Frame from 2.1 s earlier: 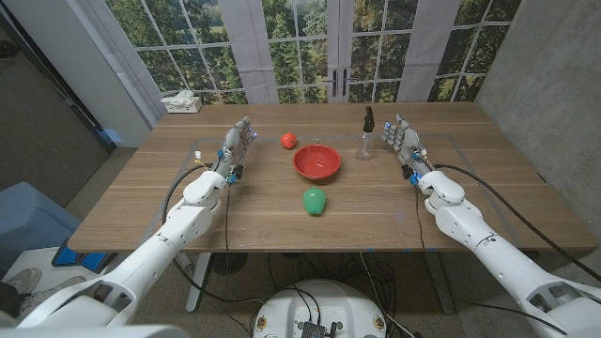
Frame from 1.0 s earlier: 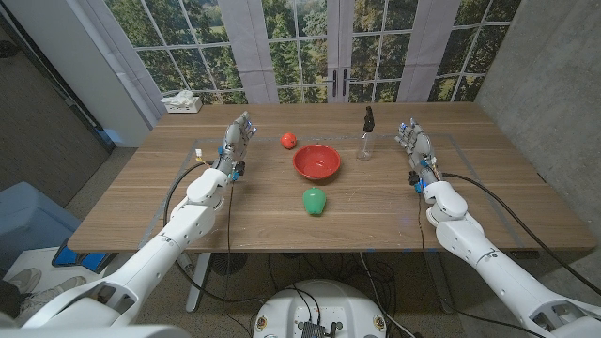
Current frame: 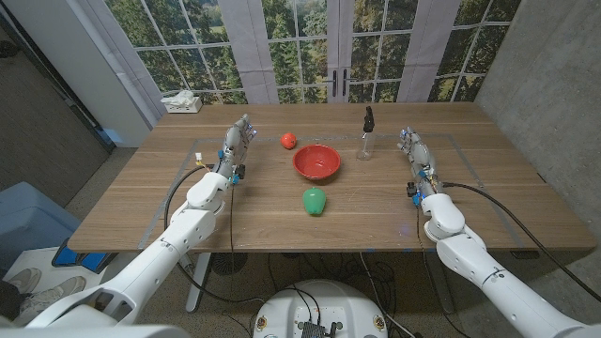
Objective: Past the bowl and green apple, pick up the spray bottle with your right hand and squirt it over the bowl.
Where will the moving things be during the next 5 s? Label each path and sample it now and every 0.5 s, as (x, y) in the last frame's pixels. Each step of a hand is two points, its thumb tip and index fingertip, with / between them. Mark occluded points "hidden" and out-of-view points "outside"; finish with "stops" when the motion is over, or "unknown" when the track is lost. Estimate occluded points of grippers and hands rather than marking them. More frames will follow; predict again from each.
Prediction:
right robot hand: (403, 133)/(408, 128) (402, 137)/(407, 132) (394, 140)/(407, 134) (386, 143)/(408, 135) (378, 146)/(408, 136) (374, 142)/(405, 132) (367, 140)/(400, 130) (364, 136)/(394, 125) (362, 134)/(391, 122) (360, 132)/(387, 120) (359, 131)/(385, 120)

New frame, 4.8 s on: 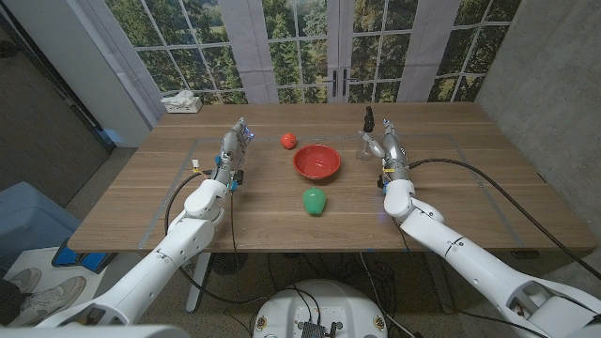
right robot hand: (360, 131)/(386, 120) (357, 131)/(383, 119) (356, 129)/(381, 118) (356, 127)/(380, 116) (356, 125)/(379, 115) (357, 123)/(377, 114) (357, 122)/(376, 114) (362, 125)/(374, 112) (362, 125)/(370, 111) stops

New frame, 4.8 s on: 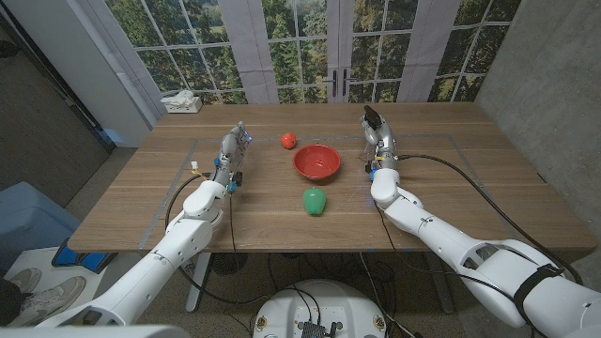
clear spray bottle with black nozzle: (369, 136) (370, 138) (370, 140) (371, 141) (375, 140) (380, 138) (385, 137) (387, 137) (385, 137) (380, 137) (373, 138)
right robot hand: (362, 121)/(367, 113) (362, 123)/(367, 115) (362, 124)/(366, 117) (363, 124)/(366, 117) (366, 122)/(369, 114) (371, 120)/(372, 113) (375, 119)/(376, 111) (376, 119)/(377, 111) (374, 119)/(374, 112) (367, 121)/(368, 113) (359, 122)/(359, 114)

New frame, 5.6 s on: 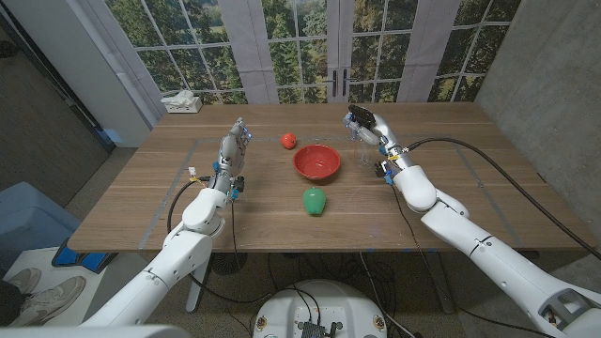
clear spray bottle with black nozzle: (364, 139) (360, 140) (355, 141) (352, 143) (351, 146) (351, 147) (349, 148) (348, 147) (350, 146) stops
right robot hand: (349, 124)/(348, 115) (343, 126)/(342, 118) (337, 128)/(335, 121) (332, 131)/(330, 125) (330, 135)/(328, 130) (329, 138)/(327, 133) (324, 141)/(325, 135) (321, 142)/(323, 137) (322, 142)/(324, 137) (325, 141)/(326, 135) (327, 140)/(327, 134)

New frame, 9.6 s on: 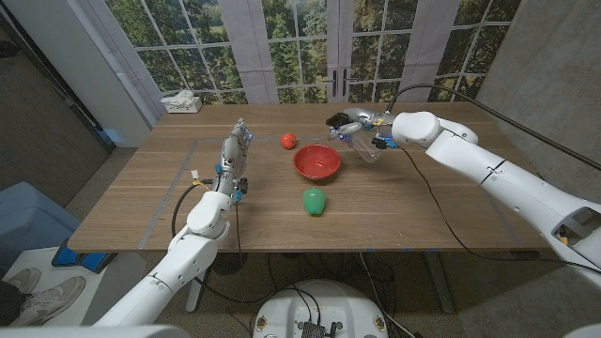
clear spray bottle with black nozzle: (357, 138) (357, 137) (357, 135) (361, 131) (366, 126) (373, 122) (381, 122) (389, 123) (395, 127) (397, 132) (398, 137)
right robot hand: (331, 135)/(333, 131) (331, 129)/(332, 130) (331, 124)/(334, 126) (333, 118)/(339, 121) (341, 110)/(346, 114) (351, 104)/(356, 109) (362, 101)/(366, 107) (372, 101)/(376, 106) (379, 104)/(382, 109) (382, 111)/(384, 111) (384, 116)/(385, 114)

